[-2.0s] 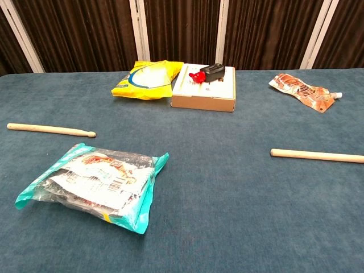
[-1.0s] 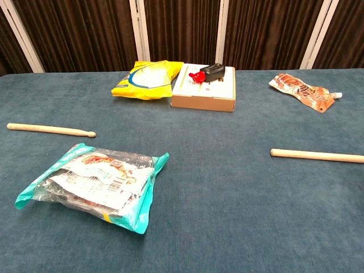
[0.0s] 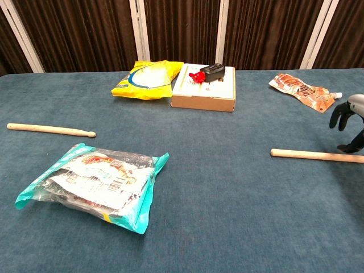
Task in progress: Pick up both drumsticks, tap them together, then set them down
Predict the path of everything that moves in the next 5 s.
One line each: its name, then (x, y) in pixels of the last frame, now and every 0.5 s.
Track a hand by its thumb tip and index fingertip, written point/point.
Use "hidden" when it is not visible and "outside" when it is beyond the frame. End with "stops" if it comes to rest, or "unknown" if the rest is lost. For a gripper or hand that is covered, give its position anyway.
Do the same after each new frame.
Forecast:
wooden drumstick with black band: (323, 156) (323, 156) (323, 156) (322, 155) (321, 154) (318, 145) (313, 107) (324, 43) (348, 13) hidden hidden
left robot hand: outside outside outside outside outside outside outside outside outside (9, 116)/(11, 90) (30, 129)/(35, 110)
right robot hand: (337, 147)/(332, 127) (338, 162)/(336, 147) (334, 164)/(334, 152) (330, 162)/(332, 151) (329, 160)/(332, 151) (322, 151)/(325, 142) (314, 113)/(318, 102) (316, 43)/(319, 35) (323, 1)/(324, 0) outside outside

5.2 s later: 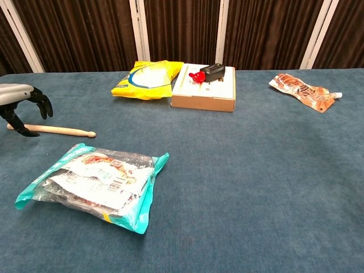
plain wooden drumstick: (51, 130) (46, 133) (43, 136) (42, 138) (41, 139) (41, 139) (41, 133) (46, 115) (56, 76) (71, 41) (89, 28)
wooden drumstick with black band: hidden hidden hidden hidden hidden hidden hidden hidden (316, 3) (280, 2) (250, 2)
left robot hand: (39, 135)/(45, 118) (39, 142)/(38, 129) (31, 144)/(26, 132) (29, 144)/(24, 134) (29, 144)/(22, 135) (29, 144)/(20, 135) (30, 138)/(21, 129) (36, 123)/(27, 113) (46, 91)/(35, 83) (62, 64)/(51, 55) (84, 51)/(73, 43)
right robot hand: outside outside outside outside outside outside outside outside outside (234, 0)/(239, 0) (226, 0)/(231, 0)

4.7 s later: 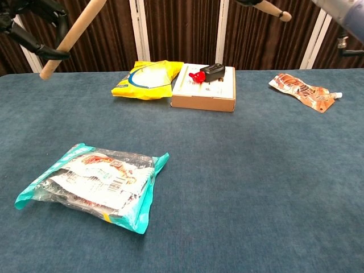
plain wooden drumstick: (78, 30) (96, 28) (113, 29) (132, 29) (139, 29) (138, 30) (138, 29) (138, 28) (109, 36) (52, 58) (39, 93)
wooden drumstick with black band: (256, 2) (246, 1) (239, 2) (216, 3) (208, 5) (220, 1) (224, 1) (218, 2) (225, 10) (238, 43) (240, 100)
left robot hand: (69, 56)/(59, 47) (94, 48)/(83, 40) (115, 42)/(104, 34) (135, 39)/(123, 32) (142, 40)/(129, 33) (140, 42)/(127, 34) (141, 40)/(128, 32) (141, 39)/(128, 32) (103, 55)/(91, 46) (39, 71)/(27, 62) (24, 101)/(12, 91)
right robot hand: (234, 0)/(239, 0) (221, 0)/(226, 0) (214, 1)/(218, 0) (200, 5)/(204, 0) (194, 9)/(198, 0) (195, 0)/(199, 0) (198, 0)/(202, 0) (198, 3)/(201, 0) (221, 16)/(224, 3) (243, 51)/(243, 36) (243, 106)/(241, 94)

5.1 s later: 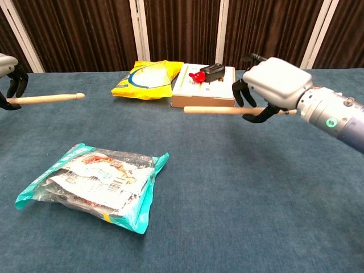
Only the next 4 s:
plain wooden drumstick: (36, 100) (48, 117) (59, 122) stops
wooden drumstick with black band: (241, 111) (233, 129) (234, 129) (235, 119) (249, 118) (258, 126) (265, 126) stops
left robot hand: (20, 107)/(9, 97) (39, 122)/(30, 113) (47, 128)/(43, 117) (45, 108)/(49, 86) outside outside outside outside outside
right robot hand: (243, 117)/(241, 105) (235, 134)/(234, 124) (236, 134)/(235, 123) (237, 124)/(236, 114) (249, 122)/(248, 113) (260, 130)/(259, 121) (273, 123)/(270, 118) (287, 114)/(275, 94) outside

